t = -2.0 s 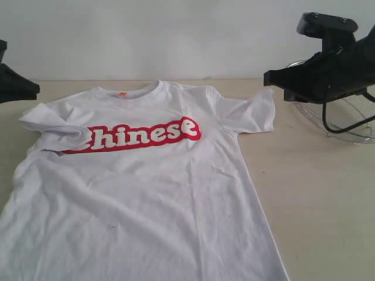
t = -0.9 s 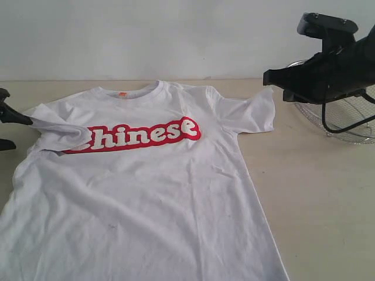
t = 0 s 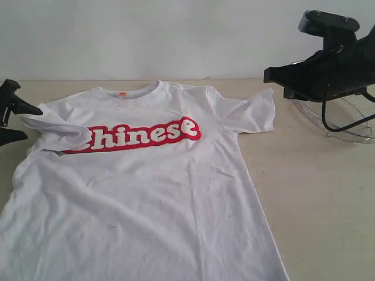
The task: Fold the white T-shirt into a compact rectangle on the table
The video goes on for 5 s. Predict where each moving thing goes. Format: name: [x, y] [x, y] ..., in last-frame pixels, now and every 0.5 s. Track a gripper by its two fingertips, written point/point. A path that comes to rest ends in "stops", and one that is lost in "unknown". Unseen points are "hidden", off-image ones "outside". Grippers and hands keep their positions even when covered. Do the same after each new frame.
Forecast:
robot's left gripper: [28, 135]/[43, 112] [35, 118]/[36, 116] [25, 92]/[26, 90] [48, 92]/[50, 91] [72, 96]/[74, 95] [80, 88]/[82, 87] [78, 108]/[94, 99] [48, 97]/[58, 94] [31, 138]/[43, 136] [31, 149]/[43, 147] [40, 149]/[52, 148]

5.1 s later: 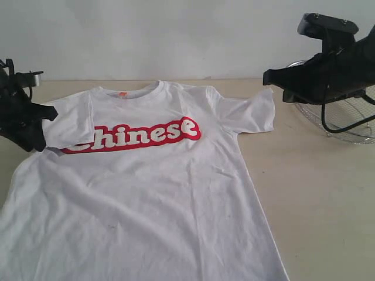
robot's left gripper: [37, 149]/[49, 149] [37, 163]/[40, 163] [24, 164]/[27, 165] [5, 168]/[7, 168] [2, 109]/[4, 108] [63, 120]/[65, 119] [45, 140]/[47, 140] [18, 153]/[20, 152] [32, 136]/[34, 135] [17, 50]/[18, 49] [17, 33]/[18, 32]
robot's right gripper: [317, 89]/[317, 89] [316, 90]/[316, 90] [316, 90]/[316, 90] [316, 90]/[317, 90] [317, 90]/[317, 90] [308, 94]/[308, 94] [307, 95]/[307, 95] [307, 95]/[307, 95] [307, 98]/[307, 98] [286, 105]/[308, 113] [282, 105]/[302, 111]

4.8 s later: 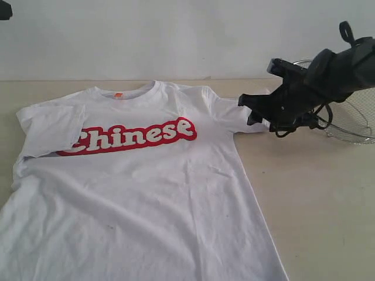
robot's left gripper: [11, 13]/[13, 11] [18, 37]/[19, 36] [18, 37]/[19, 36] [18, 37]/[19, 36] [18, 37]/[19, 36] [17, 37]/[18, 35] [17, 37]/[18, 35] [17, 37]/[18, 35] [17, 38]/[18, 37] [17, 38]/[18, 37] [83, 61]/[84, 60]
robot's right gripper: [277, 114]/[297, 121] [283, 105]/[302, 112] [283, 104]/[303, 111] [282, 104]/[301, 111] [282, 107]/[298, 112] [288, 104]/[288, 104] [257, 98]/[257, 98] [227, 93]/[227, 93] [218, 98]/[218, 98] [210, 92]/[233, 95] [261, 75]/[261, 76]

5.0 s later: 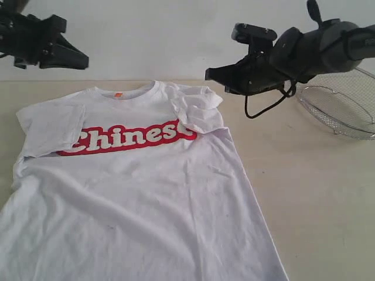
robot's left gripper: [89, 64]/[90, 63] [124, 84]/[126, 83] [126, 80]/[127, 79] [127, 80]/[128, 79] [127, 80]/[128, 79] [126, 79]/[128, 78] [125, 71]/[126, 71] stops
robot's right gripper: [260, 78]/[260, 78] [251, 108]/[251, 108] [254, 122]/[254, 122] [258, 103]/[258, 103] [244, 116]/[244, 116] [254, 69]/[254, 69] [254, 89]/[254, 89] [248, 86]/[248, 86] [244, 85]/[244, 85] [246, 88]/[246, 88] [232, 88]/[232, 88]

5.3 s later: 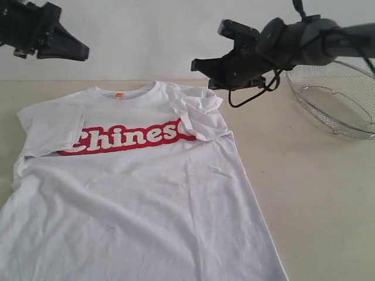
robot's left gripper: [93, 58]/[94, 57] [28, 66]/[30, 64] [12, 141]/[14, 140] [0, 220]/[3, 218] outside outside outside outside outside outside outside
robot's right gripper: [243, 76]/[243, 76] [265, 91]/[265, 91] [291, 154]/[291, 154] [295, 205]/[295, 205] [297, 199]/[297, 199] [296, 199]/[296, 199] [296, 201]/[296, 201] [289, 213]/[314, 216] [286, 242]/[314, 249] [286, 241]/[314, 248] [286, 254]/[315, 261]

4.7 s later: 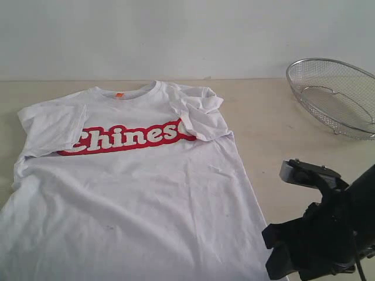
robot's right gripper: [286, 248]/[314, 254] [286, 260]/[316, 267] [286, 263]/[316, 271] [286, 266]/[316, 274] [285, 264]/[314, 273] [285, 265]/[315, 273] [279, 278]/outside outside outside [267, 267]/[267, 267] [245, 205]/[245, 205]

